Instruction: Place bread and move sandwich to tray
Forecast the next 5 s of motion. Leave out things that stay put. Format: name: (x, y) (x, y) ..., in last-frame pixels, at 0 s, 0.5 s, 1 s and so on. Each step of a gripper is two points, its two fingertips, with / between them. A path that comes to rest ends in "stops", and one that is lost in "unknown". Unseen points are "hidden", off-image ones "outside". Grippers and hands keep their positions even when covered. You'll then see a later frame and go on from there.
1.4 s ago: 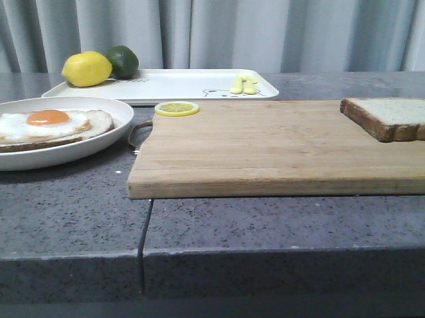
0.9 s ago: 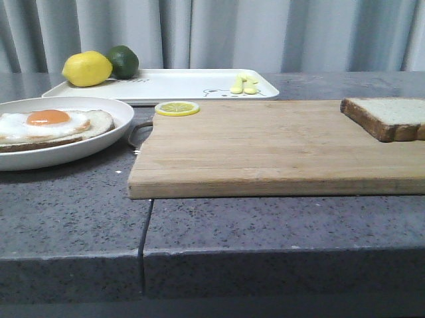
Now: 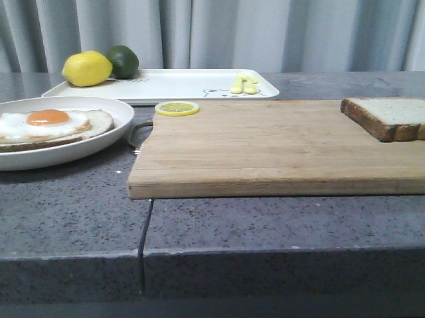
plain bread slice: (390, 119) (390, 119) (390, 119) (385, 116) (382, 88) (349, 16) (231, 5) (143, 15) (79, 49) (53, 84) (49, 101)
robot's right gripper: outside outside outside outside outside outside outside outside (128, 12)/(136, 24) (80, 57)/(89, 67) (87, 84)/(96, 94)

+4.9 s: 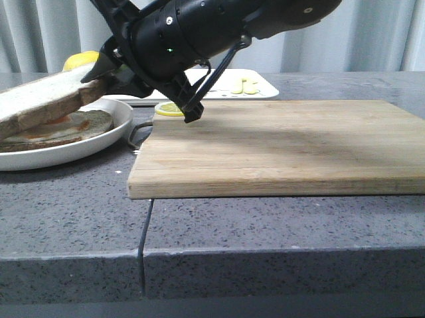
plain bread slice: (48, 101) (56, 103) stops
robot's right gripper: (86, 84)/(94, 93) (78, 72)/(109, 106) (80, 56)/(112, 93) outside outside outside outside outside stops

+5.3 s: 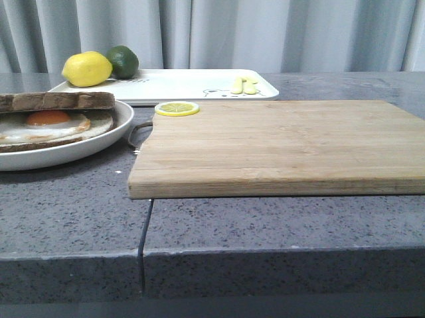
plain bread slice: (56, 102) (56, 102) (56, 102) (57, 102) (59, 101) (60, 89) (66, 27) (110, 12) (145, 19) (161, 40) (160, 56)
round white plate: (53, 134) (53, 134) (53, 134) (54, 133) (57, 133) (60, 124) (72, 62) (110, 37) (142, 41) (158, 62) (157, 76)
bread slice with fried egg: (50, 131) (50, 131) (50, 131) (52, 130) (54, 129) (56, 120) (67, 56) (111, 32) (146, 36) (163, 58) (161, 72)
robot's left gripper: outside outside outside outside outside outside outside (42, 33)/(43, 32) (86, 45)/(86, 44) (112, 63)/(112, 62) (110, 80)/(110, 79)

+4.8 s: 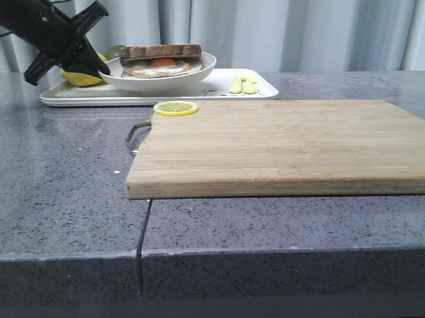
plain bread slice: (161, 52) (158, 62) (160, 63) stops
round white plate: (157, 74) (156, 81) stops
bread slice with fried egg: (161, 69) (160, 77) (161, 79) stops
robot's left gripper: (111, 75)/(112, 74) (110, 87)/(111, 86) (111, 86)/(111, 85) (110, 88)/(116, 80) (109, 85)/(116, 76) (87, 59)/(95, 50) outside outside outside outside outside

